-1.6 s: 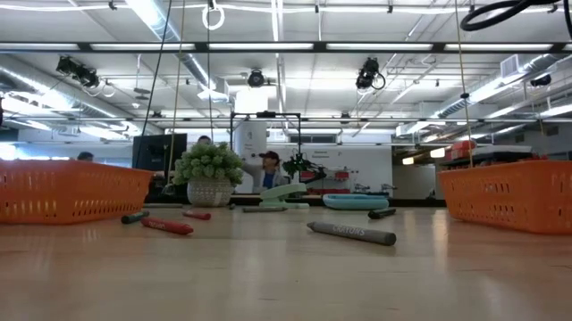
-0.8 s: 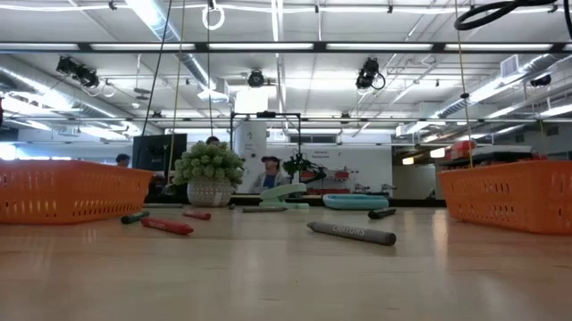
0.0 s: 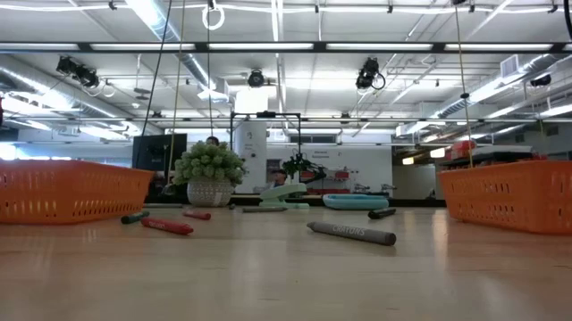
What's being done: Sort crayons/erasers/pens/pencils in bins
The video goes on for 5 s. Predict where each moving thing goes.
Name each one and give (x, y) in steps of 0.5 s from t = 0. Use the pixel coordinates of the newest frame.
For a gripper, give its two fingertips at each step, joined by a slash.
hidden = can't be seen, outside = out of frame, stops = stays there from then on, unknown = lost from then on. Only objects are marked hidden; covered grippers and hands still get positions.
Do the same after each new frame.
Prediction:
black crayon: (382, 213) (382, 213) (382, 213) (382, 213) (382, 213) (382, 213) (351, 178) (321, 142) (293, 100) (271, 32) hidden
robot's right gripper: outside (486, 73)/(501, 94) (360, 80)/(368, 95) (347, 139)/(336, 139) (374, 185)/(356, 185) (395, 214)/(374, 212) (377, 218)/(371, 217) (347, 190)/(343, 190) (265, 73)/(264, 76) outside outside

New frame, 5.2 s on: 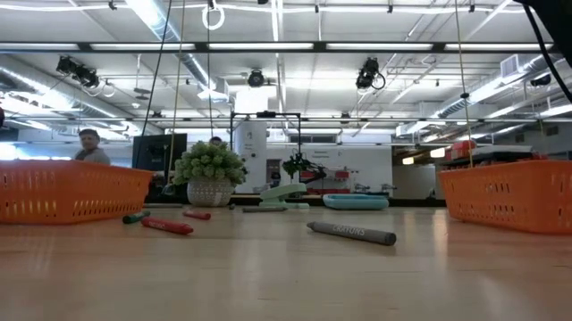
black crayon: hidden hidden hidden hidden (161, 6) (133, 64) (104, 130) (90, 154) (83, 171) hidden hidden
robot's left gripper: outside outside outside outside (176, 8)/(178, 5) (143, 76)/(145, 73) (119, 141)/(122, 138) (85, 173)/(88, 171) (77, 190)/(81, 187) (79, 175)/(87, 168) (147, 50)/(151, 43)
robot's right gripper: outside outside outside outside outside outside/(227, 8) outside/(262, 12) outside/(294, 1) outside/(297, 2) (289, 5)/(295, 20) (242, 50)/(250, 58)

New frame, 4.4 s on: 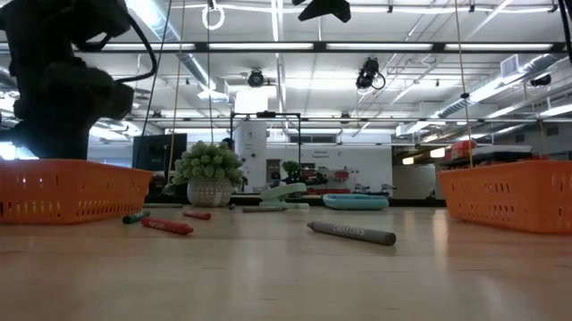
gray crayon: (265, 210) (265, 210) (265, 210) (265, 210) (265, 210) (265, 210) (275, 210) (278, 209) (287, 192) (307, 152) (334, 118)
robot's left gripper: (73, 186)/(80, 180) (138, 81)/(143, 75) outside outside outside outside stops
robot's right gripper: (294, 1)/(299, 16) (248, 29)/(254, 38) (232, 118)/(240, 121) (267, 182)/(263, 181) (267, 202)/(263, 199) (268, 202)/(265, 201) (273, 214)/(270, 213) (274, 214)/(273, 214) (276, 197)/(276, 197) (303, 164)/(304, 166) (323, 110)/(325, 112)

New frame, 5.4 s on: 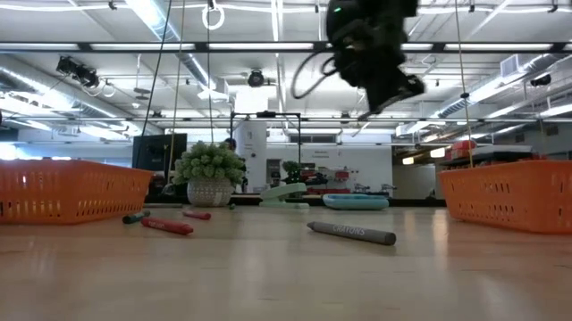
gray crayon: (377, 109) (487, 119) hidden hidden hidden hidden hidden hidden hidden hidden hidden
robot's right gripper: (372, 110)/(375, 112) (472, 129)/(477, 131) (510, 170)/(516, 172) (517, 200)/(523, 201) (507, 217)/(518, 219) (484, 178)/(497, 183) (440, 110)/(461, 122) (334, 12)/(346, 34) (291, 20)/(306, 42) (309, 97)/(333, 110) (317, 173)/(344, 179)

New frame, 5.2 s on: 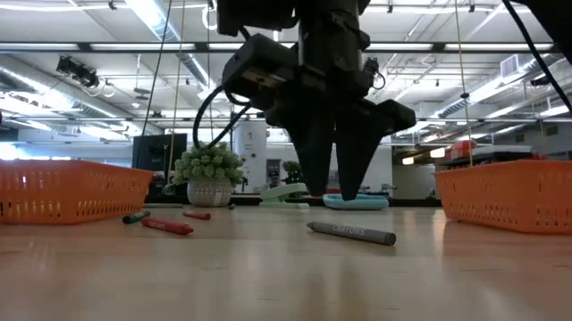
gray crayon with white lettering: (352, 234) (355, 234) (357, 234) (366, 223) (386, 193) (414, 137) (477, 124) (527, 155) hidden hidden hidden
robot's right gripper: (320, 195)/(349, 200) (312, 214)/(336, 216) (332, 237)/(352, 237) (340, 241)/(353, 240) (355, 227)/(361, 227) (376, 122)/(381, 123) (449, 127)/(455, 127) (491, 168)/(498, 167) (509, 199)/(515, 198) (496, 200)/(503, 200) (495, 201)/(504, 200)

